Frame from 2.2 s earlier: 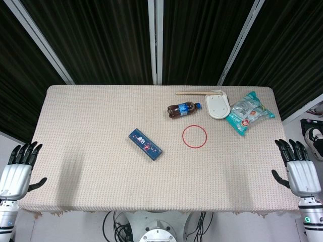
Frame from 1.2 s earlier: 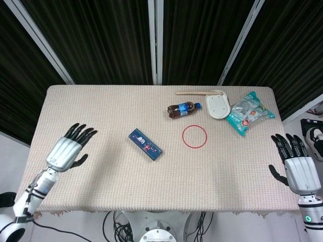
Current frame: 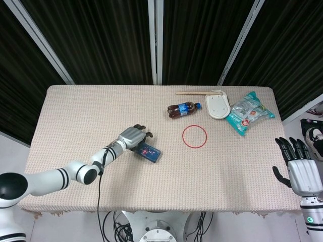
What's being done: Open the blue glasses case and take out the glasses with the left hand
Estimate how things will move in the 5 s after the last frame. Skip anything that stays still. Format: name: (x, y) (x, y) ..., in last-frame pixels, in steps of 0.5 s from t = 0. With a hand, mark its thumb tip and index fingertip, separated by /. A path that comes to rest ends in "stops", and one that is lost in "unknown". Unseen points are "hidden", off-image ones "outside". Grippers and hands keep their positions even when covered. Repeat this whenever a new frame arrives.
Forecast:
blue glasses case: (143, 150) (141, 152) (140, 153) (140, 153) (139, 152) (137, 147) (135, 140) (136, 138) (136, 138) (136, 140) (130, 146)
thin-framed glasses: hidden hidden hidden hidden hidden hidden (135, 144) hidden hidden hidden (125, 147)
left robot hand: (138, 149)/(152, 136) (135, 158)/(149, 137) (136, 159)/(148, 140) (137, 159)/(147, 144) (135, 159)/(145, 145) (131, 153)/(143, 138) (130, 137)/(140, 122) (135, 140)/(145, 130) (141, 150)/(150, 142) (140, 156)/(148, 148) (125, 157)/(134, 148)
right robot hand: (274, 166)/(276, 139) (271, 166)/(273, 139) (272, 168)/(274, 140) (274, 169)/(276, 141) (274, 169)/(276, 141) (275, 170)/(277, 141) stops

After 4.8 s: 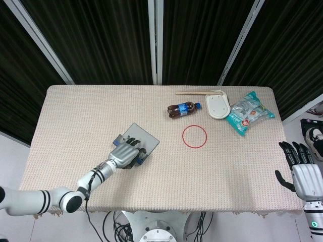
blue glasses case: (136, 144) (120, 148) (120, 148) (124, 156) (127, 163) (127, 163) (127, 163) (127, 163) (127, 162) (134, 146) (136, 141)
thin-framed glasses: (131, 148) (116, 145) (116, 145) (122, 150) (129, 157) (129, 157) (129, 157) (129, 157) (129, 156) (135, 140) (131, 149)
left robot hand: (137, 159)/(145, 152) (108, 154)/(117, 142) (107, 135)/(113, 125) (123, 138)/(129, 130) (137, 149)/(145, 140) (133, 154)/(139, 142) (132, 153)/(136, 146) (131, 152)/(134, 147) (130, 151)/(133, 145) (136, 134)/(139, 129) (139, 132)/(143, 125)

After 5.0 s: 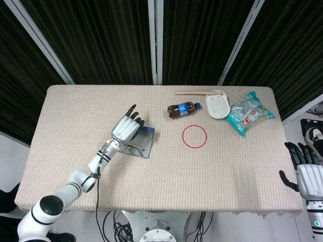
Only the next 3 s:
thin-framed glasses: (131, 149) (130, 150) (130, 150) (130, 150) (130, 151) (128, 151) (120, 156)
left robot hand: (139, 132)/(143, 125) (141, 133)/(151, 117) (131, 148)/(135, 141) (129, 151)/(131, 144) (129, 150)/(130, 145) (128, 149)/(128, 146) (119, 154)/(119, 151)

